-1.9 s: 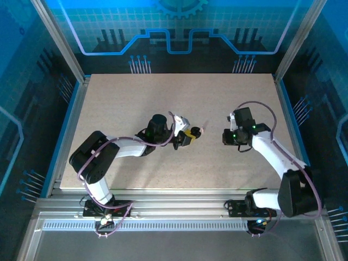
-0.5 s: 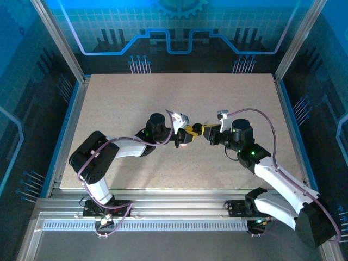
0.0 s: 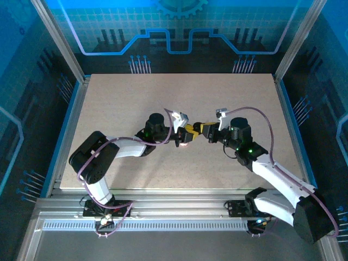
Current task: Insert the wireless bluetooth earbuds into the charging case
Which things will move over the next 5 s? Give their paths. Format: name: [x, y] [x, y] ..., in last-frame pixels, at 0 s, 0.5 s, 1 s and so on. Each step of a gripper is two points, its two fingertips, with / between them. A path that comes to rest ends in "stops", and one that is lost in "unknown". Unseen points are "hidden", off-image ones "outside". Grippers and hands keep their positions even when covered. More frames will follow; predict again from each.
black charging case: [198, 128] [197, 126] [196, 126] [196, 127] [196, 127] [196, 128] [186, 119] [166, 133] [156, 135] [150, 136] [150, 136]
black earbud: [200, 129] [198, 127] [197, 128] [197, 130] [195, 134] [189, 152] [189, 152] [189, 152] [189, 152] [189, 152] hidden
robot's left gripper: [197, 131]/[197, 133] [196, 129]/[196, 131] [194, 129]/[195, 131] [194, 130]/[195, 132] [194, 131]/[195, 133] [194, 132]/[194, 134] [185, 123]/[186, 124] [166, 136]/[168, 138] [152, 137]/[155, 138] [149, 140]/[152, 141] [149, 140]/[151, 141]
robot's right gripper: [202, 125]/[204, 125] [201, 124]/[203, 123] [200, 125]/[202, 125] [199, 127]/[201, 126] [198, 128]/[201, 127] [198, 129]/[201, 128] [201, 136]/[205, 135] [192, 140]/[196, 137] [181, 150]/[183, 145] [185, 151]/[187, 146] [187, 153]/[189, 148]

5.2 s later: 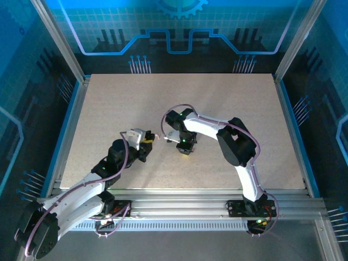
black charging case: [150, 136] [150, 136] [151, 138] [158, 135] [164, 134] [172, 133] [175, 130] stops
robot's left gripper: [149, 140]/[151, 141] [149, 140]/[152, 141] [150, 142]/[153, 143] [156, 140]/[158, 141] [163, 139]/[165, 140] [171, 136]/[173, 138] [174, 134]/[176, 136] stops
robot's right gripper: [187, 153]/[189, 148] [188, 153]/[190, 149] [190, 153]/[191, 150] [188, 145]/[190, 142] [189, 137]/[192, 135] [185, 125]/[187, 124] [182, 129]/[185, 127] [179, 127]/[181, 125] stops

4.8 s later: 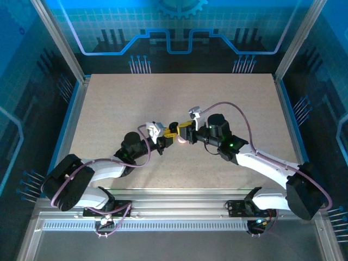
robot's right gripper: [178, 128]/[181, 126] [176, 127]/[179, 125] [175, 130]/[178, 127] [177, 129]/[180, 126] [180, 130]/[184, 127] [180, 129]/[183, 126] [183, 126]/[187, 122] [180, 130]/[185, 128] [177, 131]/[183, 129] [175, 130]/[180, 128] [174, 130]/[180, 128]

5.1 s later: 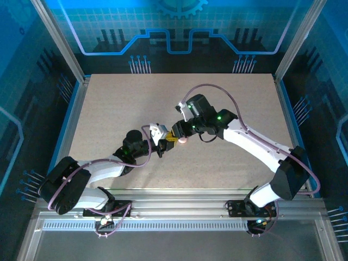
robot's right gripper: [174, 131]/[180, 129] [175, 131]/[179, 129] [177, 130]/[180, 129] [178, 129]/[181, 128] [178, 129]/[181, 128] [180, 130]/[183, 129] [182, 128]/[184, 129] stops

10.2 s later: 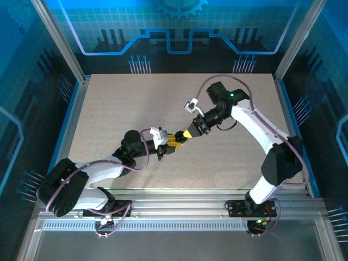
robot's right gripper: [185, 135]/[185, 134] [190, 139]/[191, 137] [186, 140]/[187, 138] [185, 138]/[186, 136] [184, 139]/[185, 137] [184, 139]/[185, 137] [187, 138]/[191, 132] [187, 139]/[194, 132] [183, 140]/[190, 132] [182, 139]/[190, 131] [181, 138]/[188, 130]

